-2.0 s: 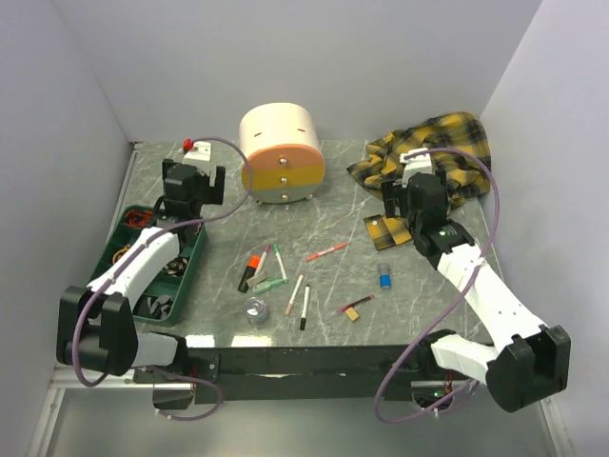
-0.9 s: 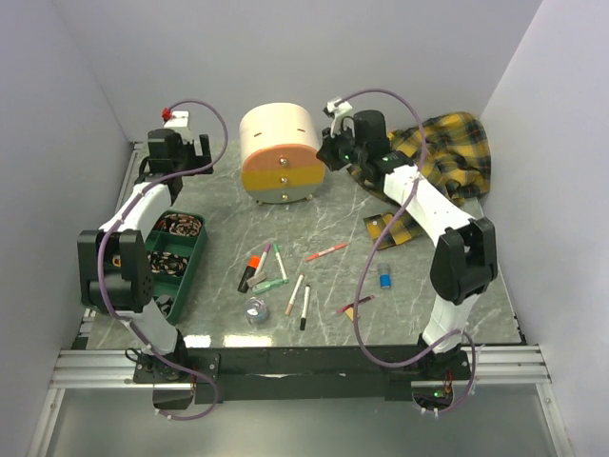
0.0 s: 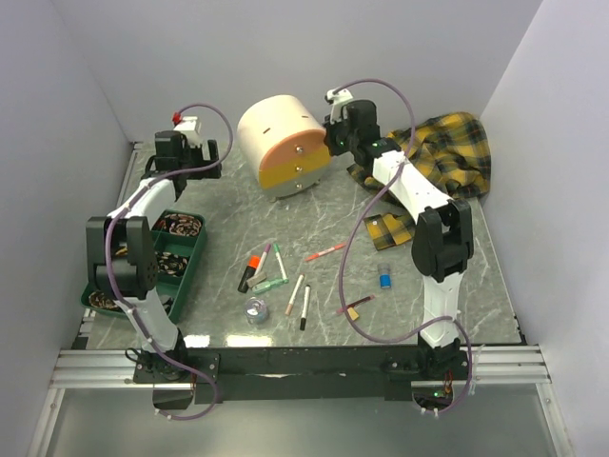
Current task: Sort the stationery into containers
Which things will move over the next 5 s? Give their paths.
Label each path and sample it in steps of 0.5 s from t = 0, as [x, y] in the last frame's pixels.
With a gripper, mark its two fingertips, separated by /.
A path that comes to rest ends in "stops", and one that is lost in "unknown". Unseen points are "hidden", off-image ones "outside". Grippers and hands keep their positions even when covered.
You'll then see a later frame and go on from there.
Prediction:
robot's left gripper: [192, 165]/[221, 166] [197, 131]/[225, 135] [202, 116]/[224, 117] [225, 120]/[226, 120] [240, 135]/[240, 135] [241, 149]/[241, 149] [241, 149]/[242, 149] [244, 154]/[244, 154] [245, 156]/[250, 154] [242, 156]/[251, 153] [244, 151]/[255, 148]
robot's right gripper: [326, 141]/[326, 141] [332, 126]/[332, 126] [327, 175]/[342, 168] [318, 180]/[329, 171] [331, 178]/[343, 166] [336, 184]/[346, 169] [326, 188]/[330, 174] [318, 187]/[322, 175] [308, 182]/[317, 172] [325, 170]/[335, 170] [317, 168]/[323, 175]

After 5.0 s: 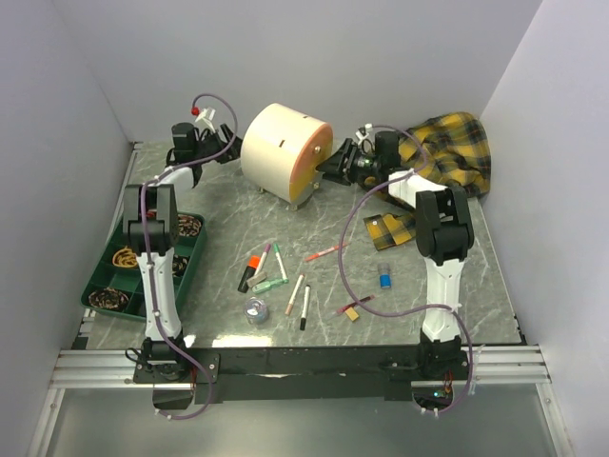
grey-green drawer: [304, 187] [304, 187] [304, 187] [304, 187] [304, 187] [304, 187] [304, 187] [305, 186] [311, 184] [323, 182] [324, 182]
robot's left gripper: [245, 152]/[255, 148] [248, 159]/[257, 154] [247, 162]/[258, 157] [247, 163]/[258, 157] [246, 163]/[258, 157] [246, 164]/[257, 157] [245, 163]/[257, 157] [245, 163]/[258, 157] [245, 165]/[259, 159] [240, 166]/[257, 162] [238, 167]/[255, 163]
robot's right gripper: [318, 169]/[323, 176] [324, 185]/[328, 193] [320, 181]/[323, 189] [315, 177]/[318, 183] [315, 178]/[318, 184] [312, 185]/[313, 190] [312, 185]/[314, 191] [315, 183]/[316, 188] [321, 185]/[322, 188] [338, 193]/[339, 196] [341, 193]/[342, 199]

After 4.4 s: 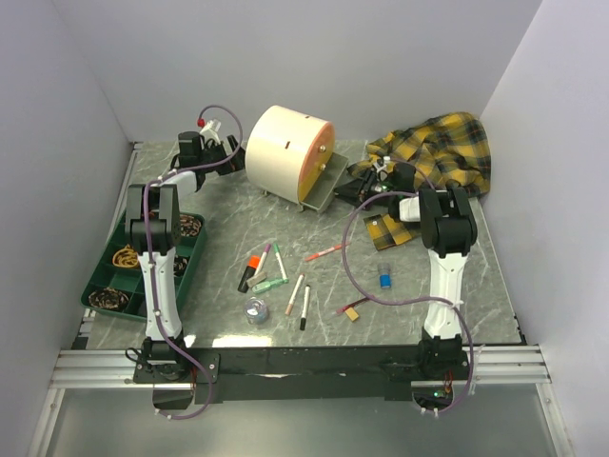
robot's left gripper: [242, 166]/[258, 161] [238, 167]/[255, 163] [236, 166]/[254, 162] [210, 147]/[234, 145] [189, 142]/[218, 142] [189, 165]/[219, 170] [195, 183]/[224, 190] [194, 194]/[223, 201] [200, 199]/[227, 208] stops
robot's right gripper: [336, 191]/[336, 194] [341, 194]/[342, 198] [344, 191]/[350, 200] [367, 194]/[383, 198] [358, 192]/[380, 177] [358, 229]/[366, 210] [361, 240]/[365, 219] [340, 238]/[340, 220] [376, 266]/[371, 247] [382, 262]/[387, 245] [370, 265]/[386, 258]

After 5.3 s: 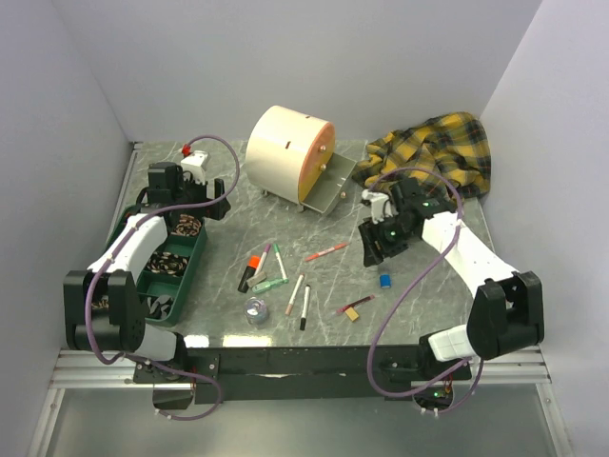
robot's left gripper: [202, 199]/[229, 206] [201, 202]/[228, 208] [201, 205]/[229, 213] [192, 202]/[222, 211] [190, 204]/[220, 214] [190, 206]/[220, 216] [188, 207]/[218, 217] [188, 207]/[218, 217] [188, 207]/[218, 217] [173, 181]/[205, 191] [178, 171]/[209, 175]
robot's right gripper: [365, 264]/[379, 257] [347, 286]/[358, 275] [338, 301]/[353, 289] [350, 299]/[363, 287] [353, 326]/[356, 314] [351, 331]/[357, 317] [350, 318]/[357, 304] [356, 316]/[361, 305] [358, 315]/[360, 310] [351, 245]/[354, 241] [341, 178]/[345, 175]

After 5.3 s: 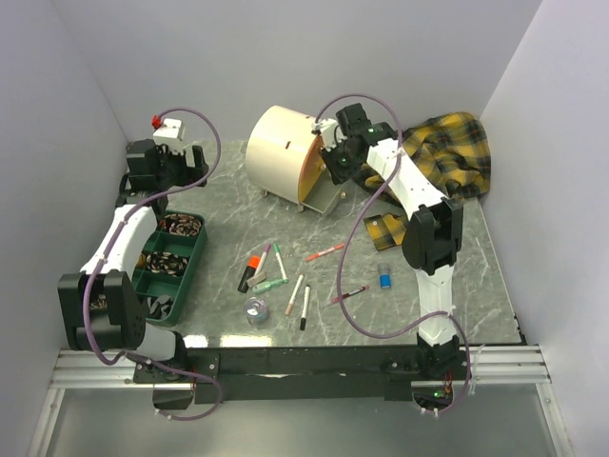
light green highlighter: [268, 285] [268, 285] [268, 285] [268, 285] [268, 285] [268, 285] [268, 284] [273, 273] [305, 233] [352, 205] [344, 174]
robot's left gripper: [176, 162]/[207, 166] [176, 163]/[208, 167] [181, 170]/[211, 171] [184, 184]/[213, 185] [183, 189]/[214, 190] [191, 190]/[222, 193] [189, 193]/[220, 195] [194, 194]/[225, 196] [182, 167]/[215, 169] [187, 137]/[219, 138] [186, 136]/[218, 136]
robot's right gripper: [336, 182]/[340, 179] [329, 189]/[341, 180] [325, 222]/[329, 209] [287, 257]/[285, 246] [273, 277]/[269, 264] [273, 285]/[269, 273] [275, 287]/[271, 275] [273, 282]/[273, 281] [312, 237]/[312, 233] [356, 211]/[359, 207] [350, 176]/[352, 172]

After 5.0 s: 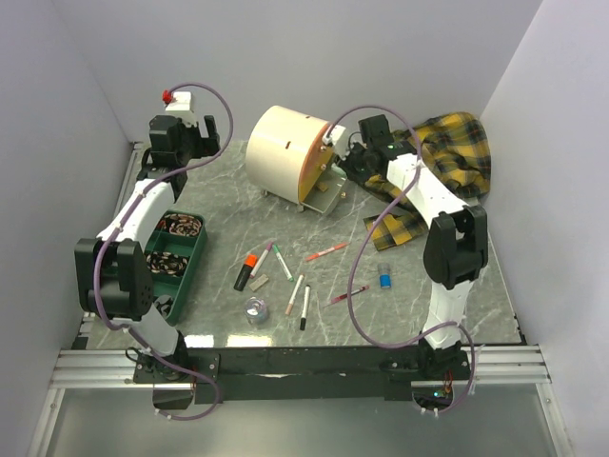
light green highlighter: [344, 174] [338, 182] [332, 191] [328, 196] hidden hidden [328, 196] stops
robot's left gripper: [186, 136]/[218, 136] [180, 138]/[212, 137] [181, 143]/[213, 142] [185, 153]/[216, 150] [183, 169]/[212, 163] [184, 184]/[213, 178] [193, 190]/[222, 185] [197, 193]/[227, 189] [197, 197]/[228, 193] [196, 192]/[227, 188] [192, 192]/[223, 189]
robot's right gripper: [349, 177]/[352, 173] [338, 183]/[339, 179] [340, 190]/[344, 173] [316, 191]/[324, 177] [279, 251]/[275, 239] [270, 266]/[263, 258] [267, 280]/[259, 272] [268, 286]/[261, 277] [264, 283]/[258, 272] [266, 281]/[264, 277] [277, 273]/[276, 270]

